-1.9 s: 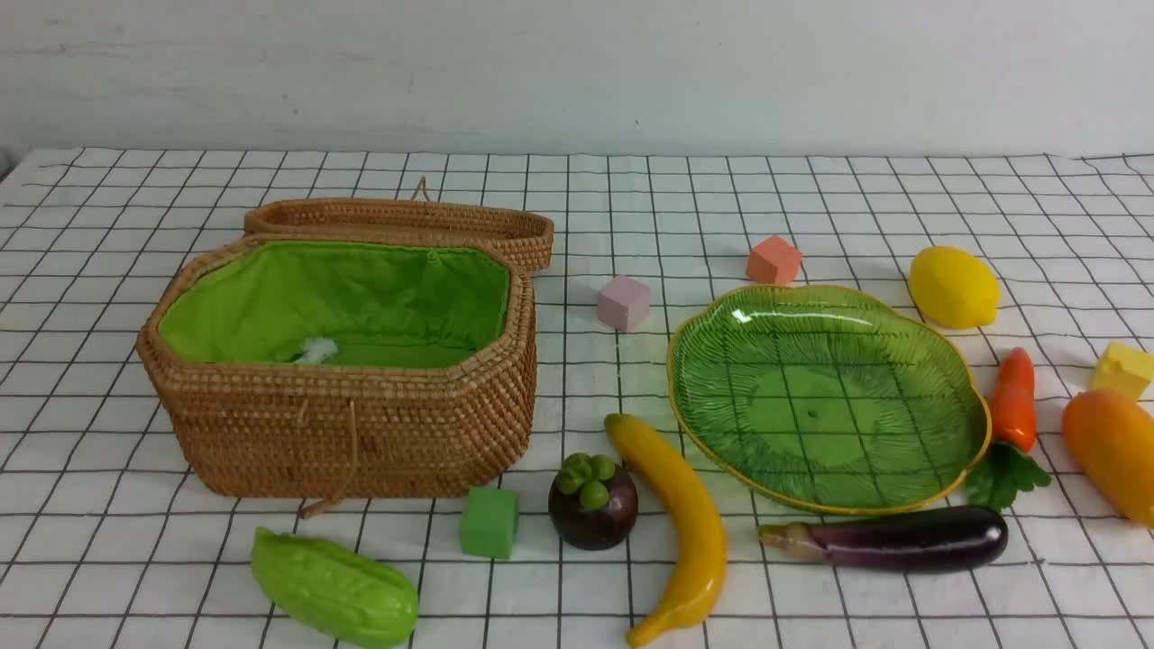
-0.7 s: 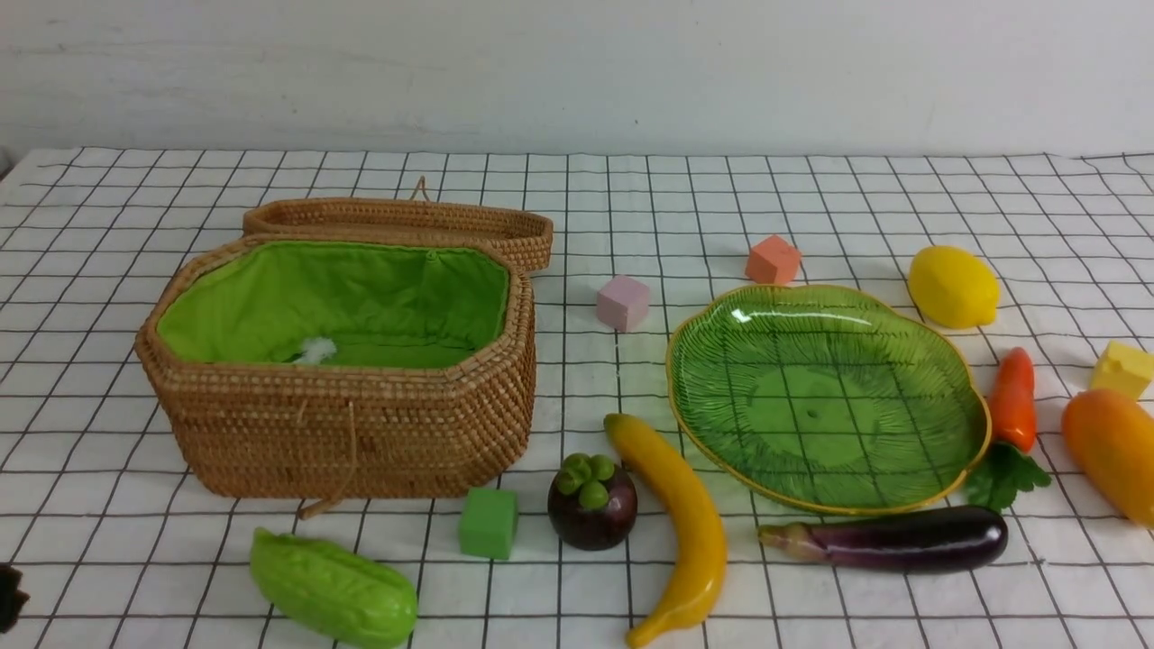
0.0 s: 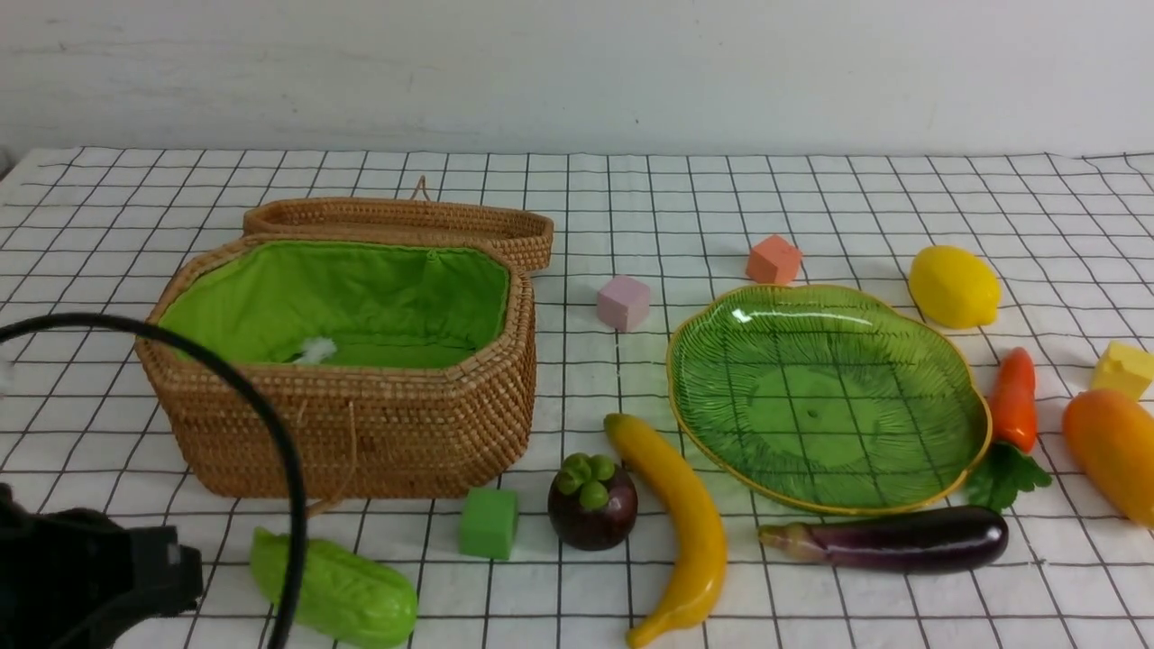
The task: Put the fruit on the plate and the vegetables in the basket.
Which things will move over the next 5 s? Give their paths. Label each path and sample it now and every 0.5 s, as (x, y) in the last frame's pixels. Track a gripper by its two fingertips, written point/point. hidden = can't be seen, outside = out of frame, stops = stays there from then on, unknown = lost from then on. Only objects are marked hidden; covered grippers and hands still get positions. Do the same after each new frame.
green bitter gourd: (334, 588) (334, 588) (334, 588) (334, 588) (334, 588) (305, 617) (302, 376) hidden hidden hidden hidden
robot's left gripper: (186, 580)/(186, 580) (210, 522)/(210, 522) (267, 510)/(267, 510) (310, 627)/(310, 627) (336, 571)/(337, 646) (362, 608)/outside (335, 400)/(347, 474) (355, 211)/(379, 286) (346, 298)/(405, 329) (712, 549)/(732, 559) (657, 587)/(716, 624)

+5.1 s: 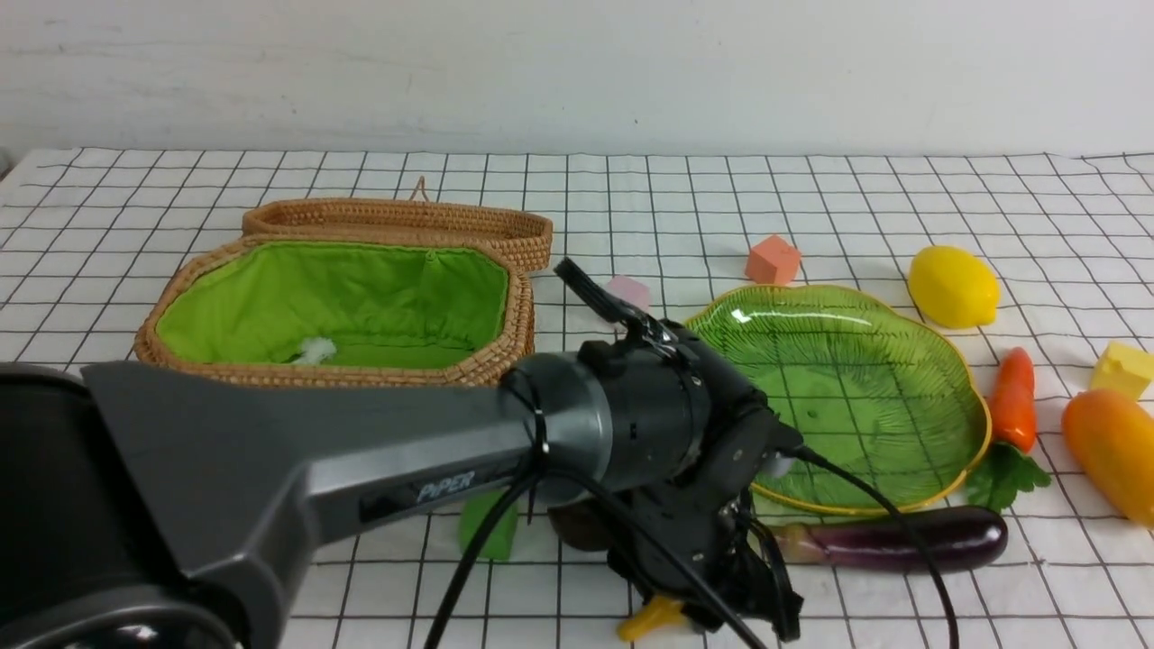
yellow banana: (689, 526) (790, 462) (900, 388) (877, 412) (854, 437) stops
dark purple mangosteen: (591, 503) (588, 508) (588, 508) (588, 508) (588, 508) (590, 506) (603, 494) (775, 324) (757, 409) stops
robot's left gripper: (663, 594)/(707, 621) (744, 507)/(789, 540) (861, 417)/(883, 454) (834, 407)/(882, 475) (667, 425)/(669, 428) (589, 435)/(635, 524) (580, 474)/(620, 550) (755, 296)/(822, 349) (749, 307)/(822, 364) (639, 167)/(640, 167) (313, 596)/(313, 596)
robot's right gripper: outside outside outside outside outside outside outside outside outside (1036, 513)/(1069, 484) (1040, 506)/(1070, 484)

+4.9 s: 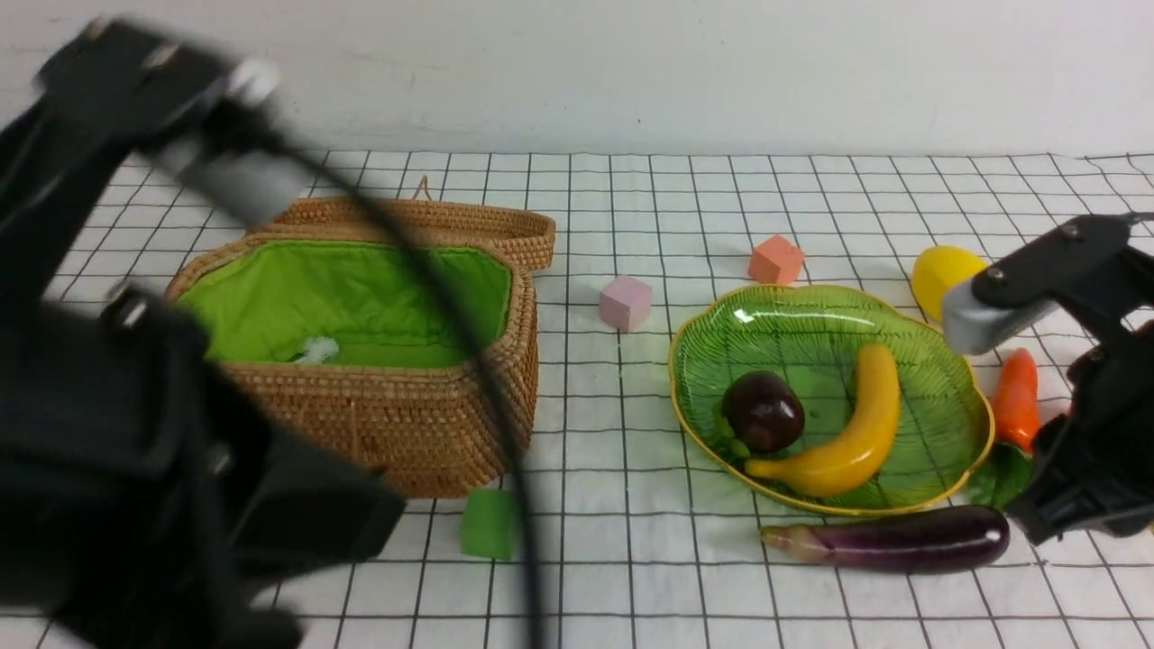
purple eggplant: (891, 539) (891, 539) (893, 547) (884, 559) (873, 566) (887, 604) (418, 292) (325, 310) (357, 341) (368, 352) (368, 352)
orange mango: hidden (1116, 454) (1116, 454) (1116, 454) (1116, 454) (1116, 454) (1116, 454) (1116, 454) (1116, 454) (1117, 453) (1117, 430)
robot's left gripper: (397, 494)/(397, 494) outside outside outside (194, 639)/(194, 639) (193, 641)/(193, 641) outside (0, 458)/(0, 458) (231, 525)/(231, 525) outside outside
robot's right gripper: (1023, 511)/(1054, 487) (985, 569)/(1004, 512) (973, 590)/(986, 514) (968, 620)/(982, 546) (934, 647)/(950, 585) outside/(983, 637) (521, 410)/(548, 342) (381, 332)/(424, 247) (806, 141)/(832, 122) outside (1076, 477)/outside

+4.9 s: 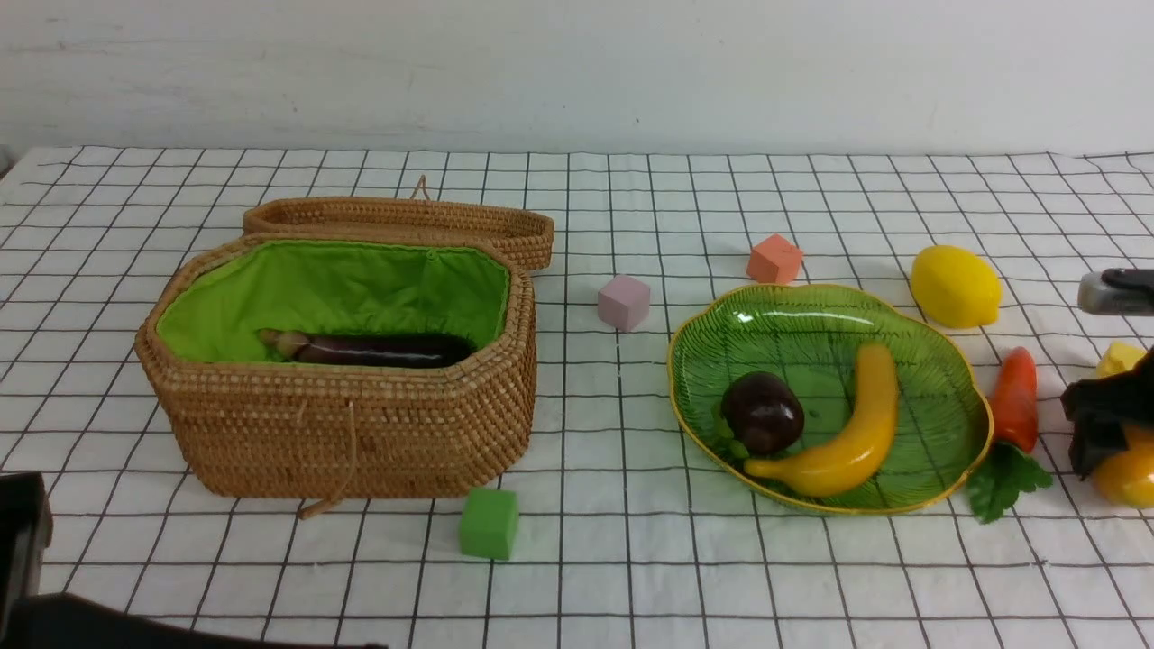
orange mango: (1122, 449) (1101, 355) (936, 347) (787, 352) (793, 356) stops
carrot with green leaves: (1012, 425) (1012, 425) (1012, 425) (1012, 426) (1013, 426) (1015, 427) (1032, 439) (1037, 393) (1031, 306) (436, 177) (396, 322)
robot's left gripper: outside (367, 627)/(367, 627) (315, 555)/(315, 555) (314, 568)/(314, 568) (312, 507)/(312, 507) (312, 497)/(312, 497) (312, 498)/(312, 499) (311, 499)/(313, 501) (297, 486)/(298, 488) outside (16, 444)/(20, 445)
robot's right gripper: (1076, 464)/outside (1066, 407)/(1150, 419) (825, 346)/(895, 344) (887, 333)/(965, 333) (1011, 369)/(1082, 397) (976, 397)/(1044, 425) (995, 410)/(1035, 426) (1031, 381)/(1076, 393) (952, 260)/(999, 267) (374, 143)/(416, 123) (246, 265)/(304, 195)

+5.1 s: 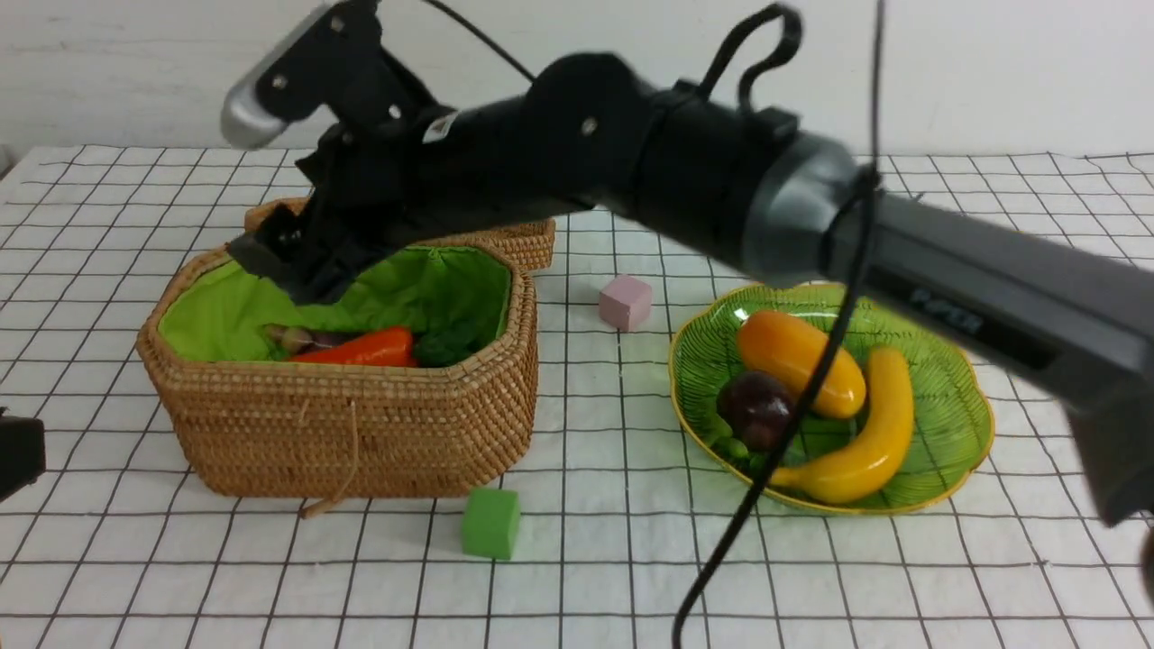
yellow lemon: hidden (954, 287) (954, 287) (958, 288) (989, 250) (981, 242) (914, 303) (850, 323) (837, 326) stops
robot's left gripper: (23, 440)/(27, 441) (196, 362)/(200, 364) (279, 476)/(282, 480) (287, 458)/(290, 462) (282, 448)/(285, 452) (260, 444)/(264, 449) (257, 471)/(262, 478) (251, 481)/(257, 490) (44, 622)/(44, 623) outside outside
robot's right gripper: (246, 251)/(311, 172) (970, 143)/(987, 138) (964, 248)/(1042, 255) (915, 297)/(983, 291) (930, 299)/(990, 292) (916, 240)/(985, 248) (854, 328)/(923, 321) (857, 340)/(928, 335) (1060, 335)/(1069, 334) outside outside

